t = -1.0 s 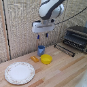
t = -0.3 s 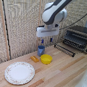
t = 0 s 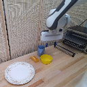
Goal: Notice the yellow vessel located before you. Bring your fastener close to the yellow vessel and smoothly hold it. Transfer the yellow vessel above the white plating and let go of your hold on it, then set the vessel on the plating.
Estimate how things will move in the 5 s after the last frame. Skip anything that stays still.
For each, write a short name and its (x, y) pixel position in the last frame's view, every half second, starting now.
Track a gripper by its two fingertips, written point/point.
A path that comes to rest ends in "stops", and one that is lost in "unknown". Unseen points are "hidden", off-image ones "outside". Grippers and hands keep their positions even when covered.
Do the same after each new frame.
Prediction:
yellow bowl: (46, 59) (46, 59) (46, 59) (46, 59) (46, 59) (45, 56) (43, 51) (41, 47) (34, 47) (28, 53) (21, 60)
gripper: (56, 45)/(48, 46) (56, 52)/(49, 53) (56, 59)/(49, 60) (56, 59)/(49, 60) (54, 60)/(51, 61) (52, 57)/(52, 57) (52, 51)/(52, 51) (48, 46)/(48, 46) (40, 46)/(40, 46) (32, 50)/(32, 50) (26, 58)/(26, 58)

